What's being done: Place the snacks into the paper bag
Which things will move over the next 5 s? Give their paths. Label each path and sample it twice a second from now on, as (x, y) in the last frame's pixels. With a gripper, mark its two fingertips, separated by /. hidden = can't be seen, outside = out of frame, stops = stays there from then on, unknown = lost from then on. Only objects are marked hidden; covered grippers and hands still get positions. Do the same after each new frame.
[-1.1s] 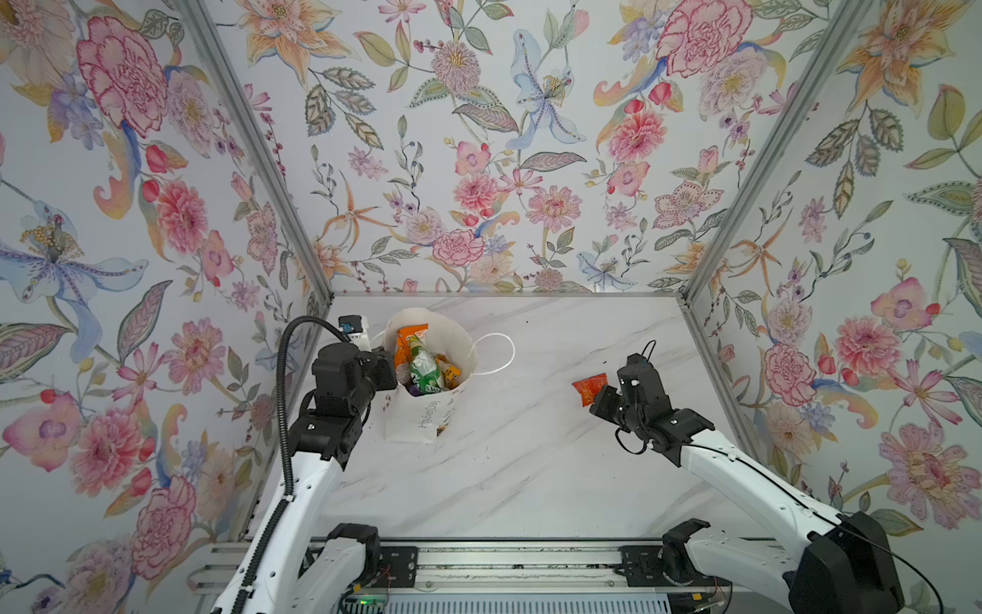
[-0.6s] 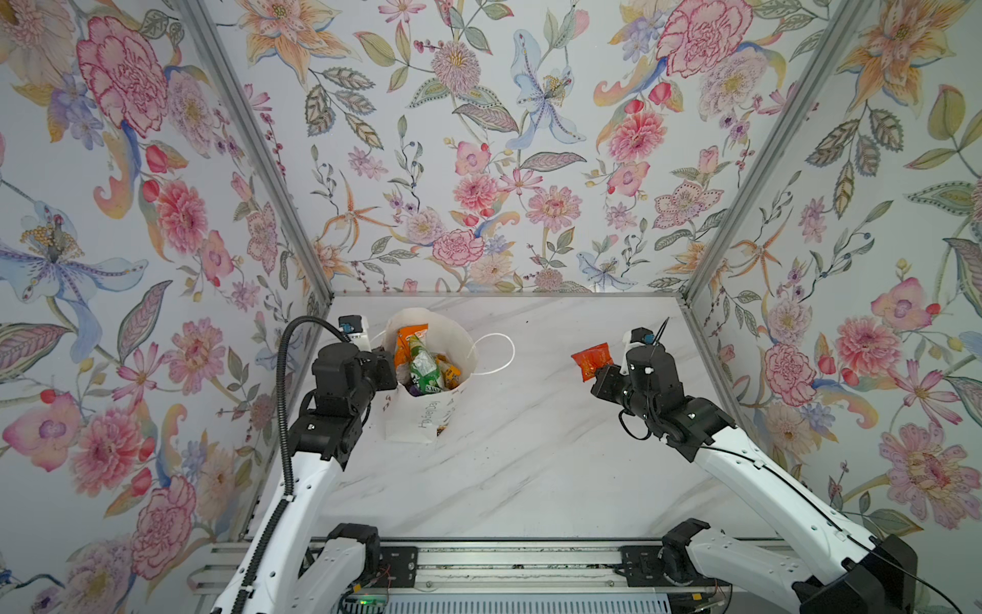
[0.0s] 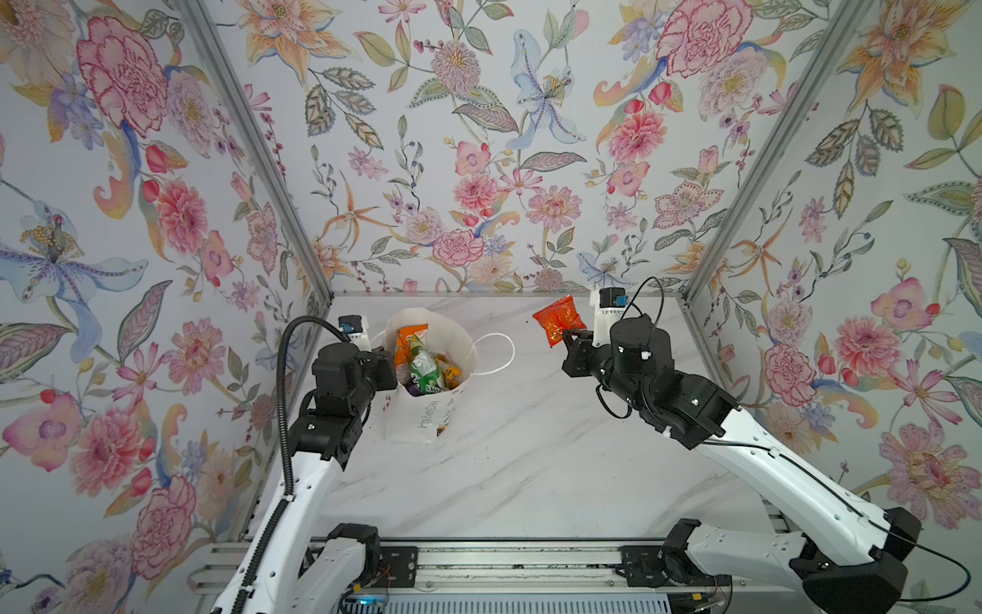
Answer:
red snack packet: (558, 319) (475, 303) (437, 340) (446, 348) (448, 350) (448, 350) (464, 347) (508, 345) (542, 349) stops
white paper bag: (427, 376) (427, 376) (427, 376) (427, 376) (427, 376) (427, 376) (443, 373) (489, 371) (523, 377) (532, 378) (535, 376)
robot's left gripper: (386, 350)/(386, 350) (386, 350)/(386, 350) (386, 350)/(386, 350) (386, 350)/(386, 350) (386, 350)/(386, 350) (386, 350)/(386, 350) (392, 351)/(392, 351) (448, 344)/(448, 344) (497, 348)/(497, 348) (497, 344)/(499, 344) (485, 326)/(508, 325)
robot's right gripper: (564, 333)/(565, 333) (485, 313)/(486, 313) (439, 347)/(442, 345) (443, 342)/(460, 335) (459, 348)/(484, 338) (463, 354)/(478, 348) (464, 348)/(464, 348) (516, 339)/(517, 339) (570, 354)/(571, 354) (564, 345)/(570, 345) (556, 333)/(577, 334)

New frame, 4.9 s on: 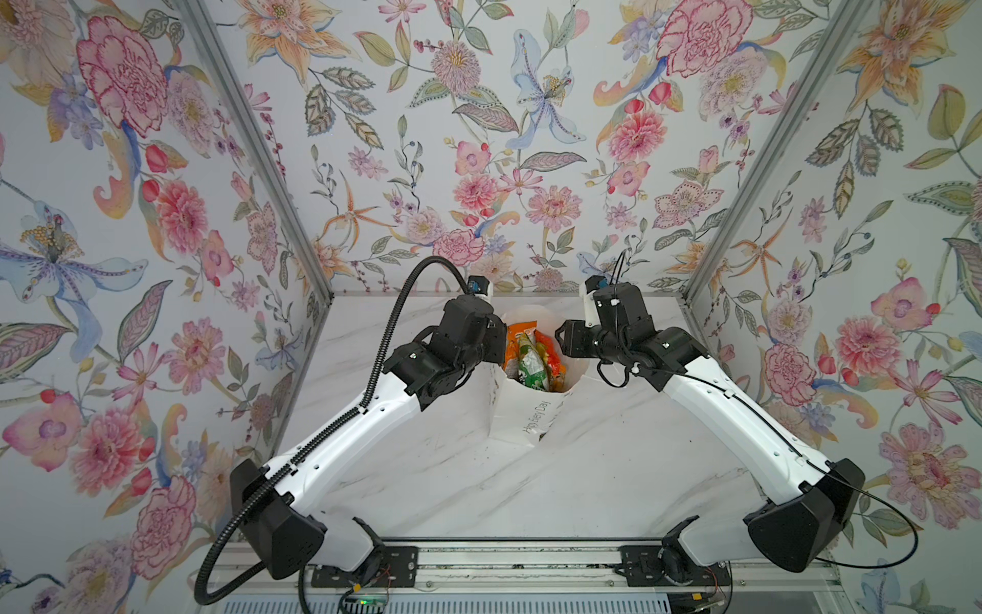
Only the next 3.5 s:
robot's left gripper: (487, 329)/(507, 328) (452, 314)/(494, 313) (360, 373)/(404, 354) (351, 402)/(392, 381) (345, 391)/(386, 378) (356, 385)/(397, 381) (350, 383)/(390, 375) (347, 398)/(387, 389)
robot's right gripper: (556, 334)/(576, 334) (570, 318)/(601, 319) (670, 343)/(715, 361) (671, 394)/(711, 415) (647, 399)/(687, 410) (628, 384)/(667, 384) (625, 378)/(663, 378) (636, 376)/(676, 381)

